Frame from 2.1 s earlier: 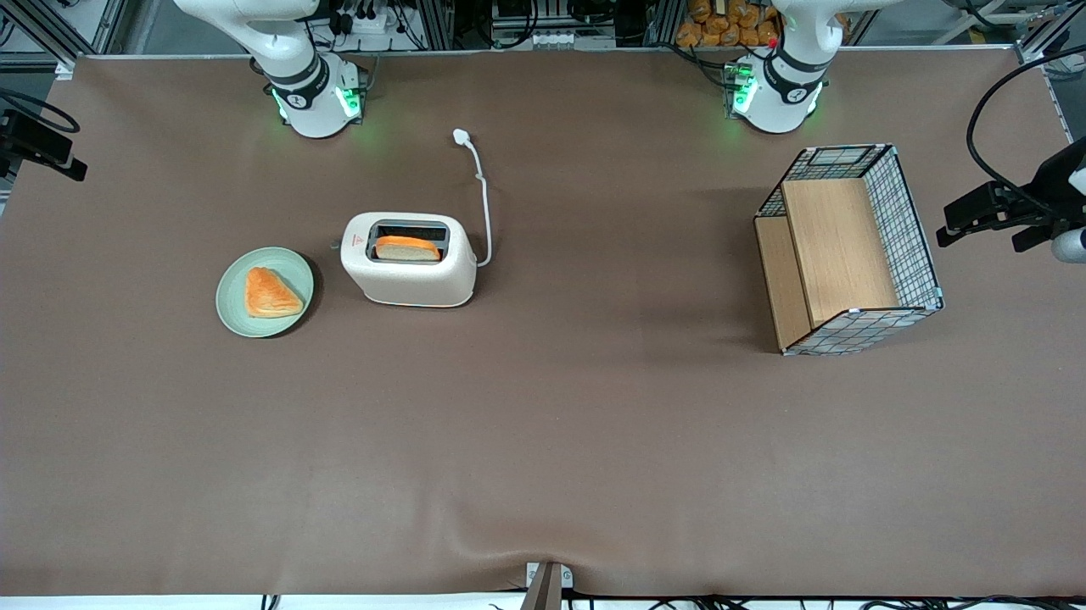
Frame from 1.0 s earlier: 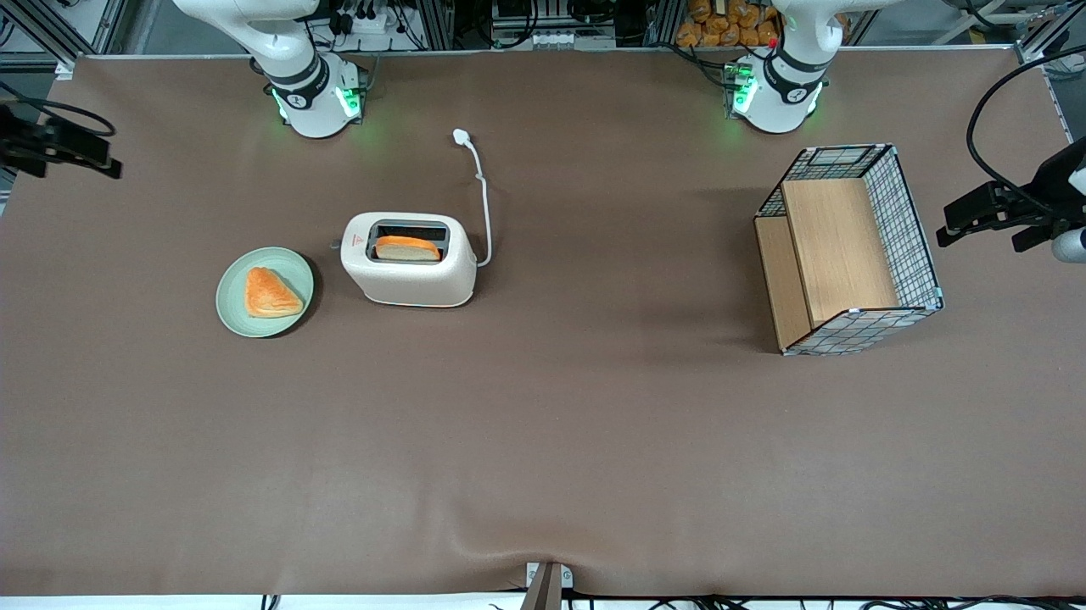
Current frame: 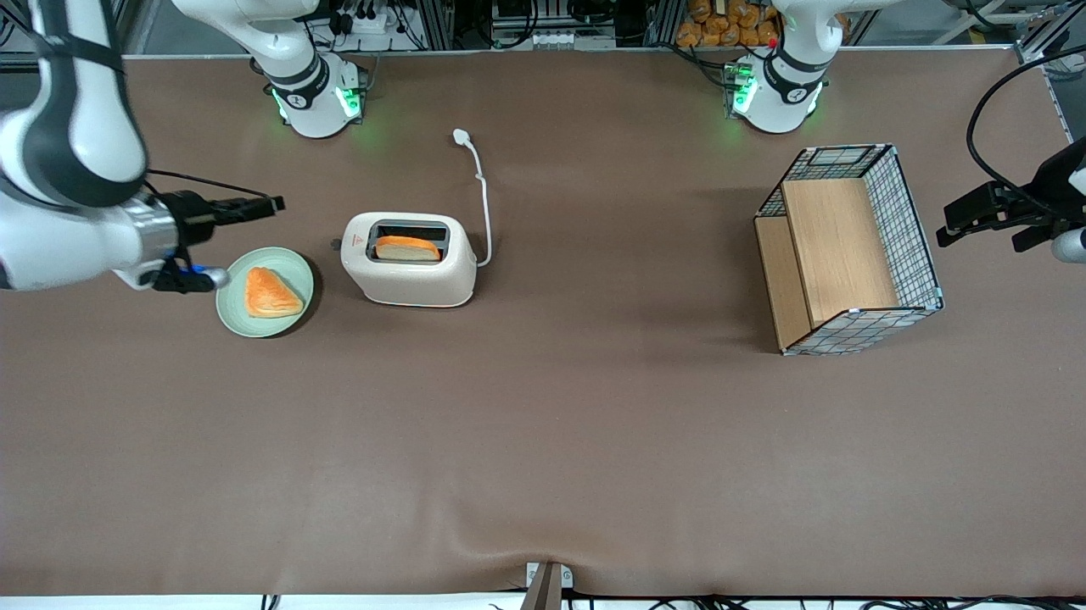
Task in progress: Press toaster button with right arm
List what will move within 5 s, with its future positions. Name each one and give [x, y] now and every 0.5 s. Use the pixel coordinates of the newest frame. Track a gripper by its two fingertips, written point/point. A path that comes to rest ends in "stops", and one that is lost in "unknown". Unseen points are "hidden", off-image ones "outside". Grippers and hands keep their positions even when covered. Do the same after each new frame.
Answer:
gripper: [248, 204]/[283, 201] [307, 209]/[317, 208] [328, 227]/[328, 227] [334, 239]/[334, 239] [336, 243]/[337, 243] [337, 248]/[337, 248] [336, 252]/[337, 251] [337, 251]/[337, 251] [339, 254]/[340, 254] stops

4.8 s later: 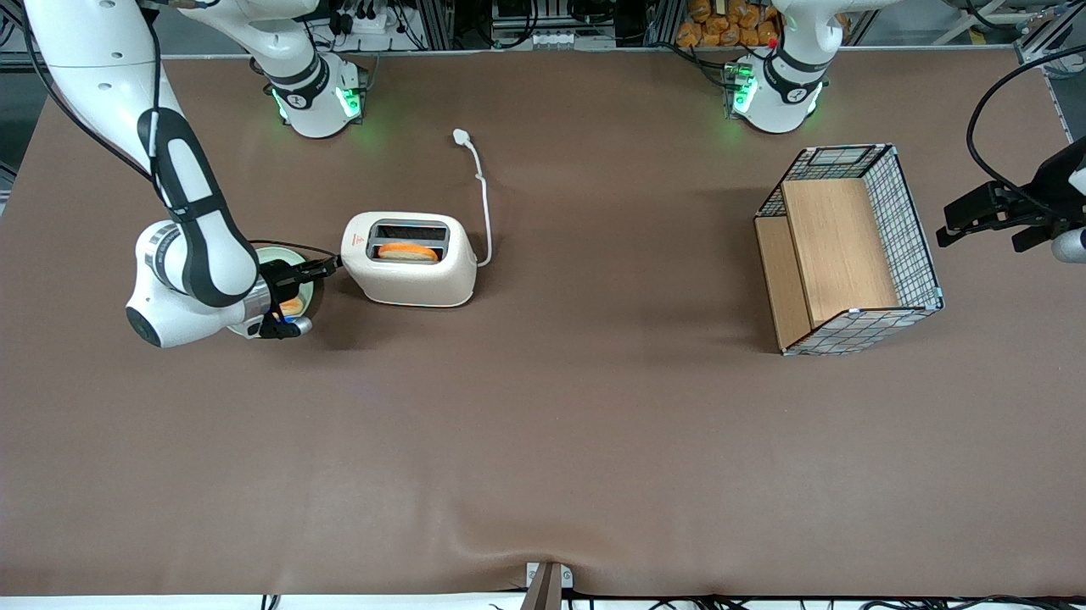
gripper: [343, 258]/[343, 258] [344, 260]/[344, 260] [343, 260]/[343, 260] [345, 260]/[345, 260] [344, 267]/[347, 266] [299, 302]/[322, 293] [227, 333]/[266, 314] [145, 318]/[199, 298] [85, 262]/[147, 250] [67, 211]/[128, 207] [70, 207]/[136, 207]

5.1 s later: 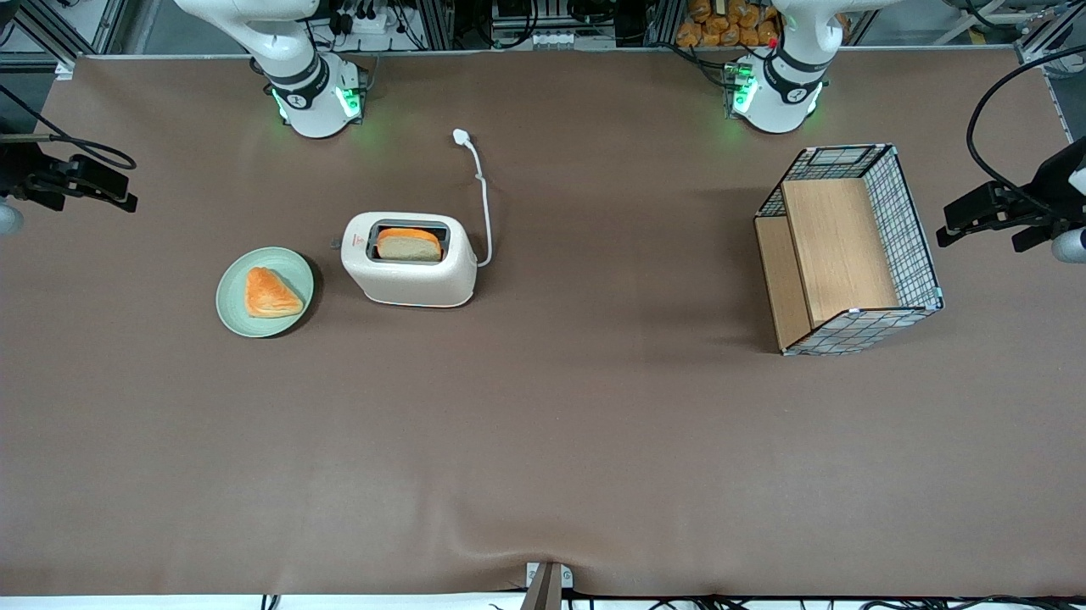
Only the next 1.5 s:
gripper: [68, 206]/[134, 206] [50, 185]/[119, 186] [49, 183]/[119, 183] unknown

